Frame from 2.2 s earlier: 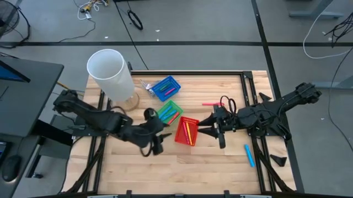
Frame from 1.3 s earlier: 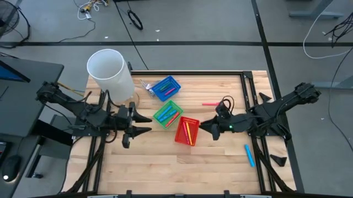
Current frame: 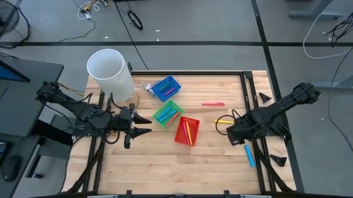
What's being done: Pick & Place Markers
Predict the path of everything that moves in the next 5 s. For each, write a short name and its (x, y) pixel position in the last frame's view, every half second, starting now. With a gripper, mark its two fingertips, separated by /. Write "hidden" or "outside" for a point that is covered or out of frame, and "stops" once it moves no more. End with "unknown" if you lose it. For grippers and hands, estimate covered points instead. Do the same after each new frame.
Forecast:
blue marker: (249, 156) (249, 156) (249, 156) (247, 155) (243, 155) (232, 145) (216, 129) (199, 111) (194, 112) (183, 113) (177, 112)
robot's left gripper: (152, 123)/(152, 130) (152, 123)/(152, 130) (153, 122)/(153, 129) (153, 121)/(153, 128) (153, 121)/(153, 128) (153, 120)/(153, 127) (154, 115)/(155, 122) (154, 113)/(155, 119) (154, 112)/(155, 118) (166, 113)/(167, 120) (176, 115)/(177, 123)
robot's right gripper: (242, 143)/(249, 140) (245, 149)/(251, 147) (245, 149)/(251, 148) (242, 150)/(247, 148) (242, 149)/(244, 149) (232, 146)/(234, 146) (214, 127)/(216, 126) (200, 105)/(200, 104) (195, 105)/(196, 103) (184, 109)/(184, 107) (177, 108)/(177, 105)

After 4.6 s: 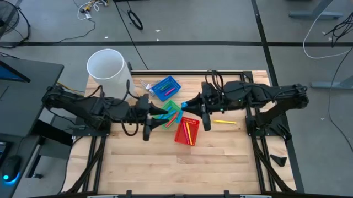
blue marker: (181, 113) (176, 112) (175, 111) (174, 107) (173, 107) (170, 111) (169, 113) hidden hidden (169, 117) (169, 117)
robot's left gripper: (168, 113)/(169, 121) (176, 114)/(177, 122) (178, 115)/(179, 119) (177, 111)/(178, 114) (172, 111)/(174, 113) (167, 116)/(169, 118) (165, 117)/(167, 118) (166, 118)/(168, 121) (165, 117)/(171, 122) (177, 120)/(179, 128) (165, 125)/(164, 134)
robot's right gripper: (182, 108)/(182, 106) (176, 108)/(177, 106) (176, 107)/(176, 105) (184, 111)/(185, 106) (200, 110)/(202, 104) (203, 115)/(203, 108) (203, 116)/(204, 109) (203, 117)/(204, 110) (203, 117)/(204, 110) (203, 114)/(204, 107) (199, 109)/(201, 103)

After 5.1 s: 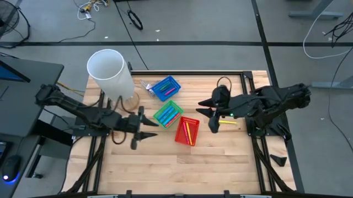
robot's left gripper: (160, 126)/(159, 135) (149, 125)/(147, 132) (144, 125)/(142, 132) (139, 125)/(137, 131) (134, 122)/(133, 128) (136, 116)/(135, 122) (136, 114)/(136, 120) (136, 122)/(134, 129) (136, 116)/(135, 121) stops
robot's right gripper: (197, 109)/(199, 104) (188, 115)/(191, 109) (188, 115)/(190, 109) (188, 115)/(190, 109) (189, 112)/(192, 107) (191, 114)/(194, 109) (191, 114)/(194, 110) (191, 117)/(193, 112) (190, 117)/(192, 112) (189, 117)/(191, 111) (193, 117)/(195, 112)

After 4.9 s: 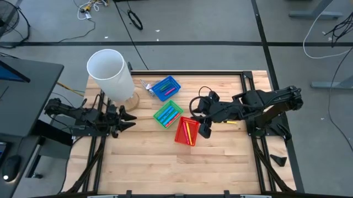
yellow pen: (225, 122) (225, 122) (225, 122) (225, 122) (225, 122) (225, 122) (225, 122) (226, 120) (224, 119) (217, 119) (212, 121)
robot's right gripper: (191, 117)/(193, 112) (211, 116)/(213, 109) (222, 114)/(223, 105) (233, 117)/(234, 110) (226, 119)/(227, 112) (228, 124)/(229, 117) (228, 124)/(229, 117) (229, 123)/(229, 120) (227, 122)/(227, 121) (220, 122)/(220, 122) (214, 124)/(214, 124)

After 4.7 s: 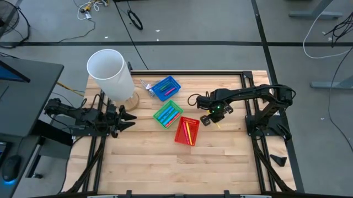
yellow pen: (213, 118) (211, 123) (209, 129) (198, 131) (188, 133) stops
robot's right gripper: (216, 122)/(217, 122) (213, 126)/(214, 125) (209, 132)/(210, 132) (194, 131)/(194, 131) (188, 131)/(188, 131) (187, 134)/(188, 134) (186, 134)/(189, 134) (185, 130)/(188, 130) (190, 119)/(192, 116) (202, 106)/(203, 103) (212, 91)/(213, 88)

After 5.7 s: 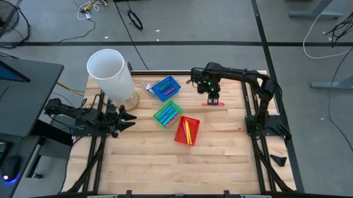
robot's right gripper: (216, 98)/(216, 95) (213, 103)/(213, 100) (212, 106)/(212, 104) (212, 107)/(212, 105) (212, 106)/(212, 105) (215, 102)/(215, 102) (216, 97)/(216, 97) (212, 97)/(212, 97) (206, 106)/(206, 106) (196, 115)/(196, 115) (190, 127)/(189, 127)

